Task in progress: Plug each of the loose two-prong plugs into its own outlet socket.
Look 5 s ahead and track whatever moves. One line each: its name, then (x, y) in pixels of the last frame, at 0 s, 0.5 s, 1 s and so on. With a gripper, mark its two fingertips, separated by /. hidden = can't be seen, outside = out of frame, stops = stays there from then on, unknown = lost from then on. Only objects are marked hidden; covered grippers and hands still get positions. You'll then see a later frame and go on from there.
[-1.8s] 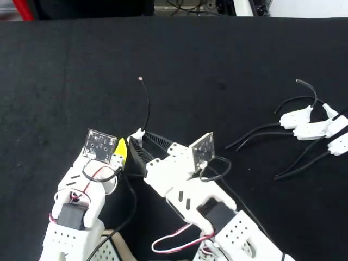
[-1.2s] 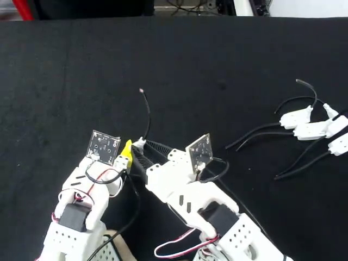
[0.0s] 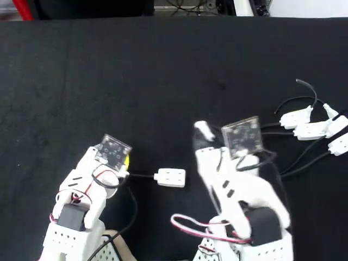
white two-prong plug with black cord: (205, 132) (230, 115) (243, 106) stops
white outlet socket with black cord: (170, 178) (170, 178) (170, 178) hidden hidden (156, 166) (156, 166) (156, 166) hidden hidden hidden
left gripper: (129, 153)/(121, 147) (148, 167)/(140, 159) (160, 185)/(156, 168) (164, 196)/(163, 170) (165, 189)/(163, 167) (165, 191)/(161, 164) (164, 194)/(161, 164) (165, 180)/(161, 156) (169, 163)/(162, 145) (173, 153)/(163, 139) (175, 156)/(164, 139)
right gripper: (195, 128)/(206, 125) (224, 118)/(234, 116) (239, 113)/(249, 111) stops

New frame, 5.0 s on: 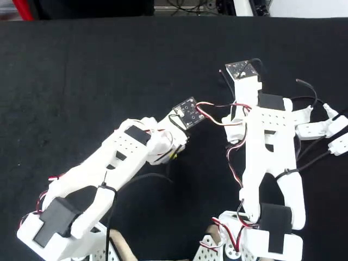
white two-prong plug with black cord: (243, 108) (243, 108) (214, 125) (185, 141) (185, 139) (185, 137) (183, 137) (182, 137) (188, 136) (211, 135) (250, 136)
white outlet socket with black cord: hidden hidden hidden (171, 145) (171, 145) (171, 145) (171, 146) (171, 146) (177, 146) (200, 144) (239, 145)
left gripper: (175, 156)/(164, 139) (171, 159)/(161, 140) (136, 156)/(122, 145) (100, 154)/(83, 151) (95, 154)/(77, 151) (91, 153)/(72, 151) stops
right gripper: (239, 115)/(249, 113) (239, 115)/(248, 113) (210, 130)/(219, 126) (181, 145)/(189, 140) (181, 143)/(189, 138) (181, 142)/(189, 137) (179, 142)/(188, 137) (178, 141)/(186, 137) (184, 141)/(192, 136) (207, 140)/(215, 135) (246, 140)/(255, 136)

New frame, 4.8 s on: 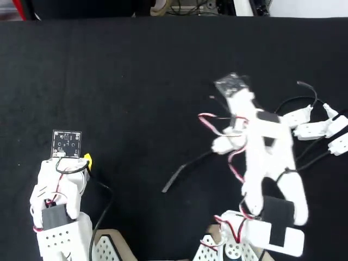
white two-prong plug with black cord: (238, 134) (263, 137) stops
white outlet socket with black cord: (227, 143) (252, 146) stops
left gripper: (89, 153)/(70, 151) (89, 153)/(70, 151) (89, 153)/(69, 151) (88, 153)/(69, 151) (88, 153)/(69, 151) (88, 153)/(69, 151) (88, 153)/(70, 151) (82, 152)/(70, 151) (77, 151)/(70, 151) (73, 151)/(70, 151) (73, 151)/(70, 151)
right gripper: (234, 139)/(243, 135) (259, 142)/(269, 137) (256, 148)/(274, 139) (234, 156)/(249, 147) (217, 162)/(229, 156) (201, 169)/(208, 164) (188, 175)/(191, 171) stops

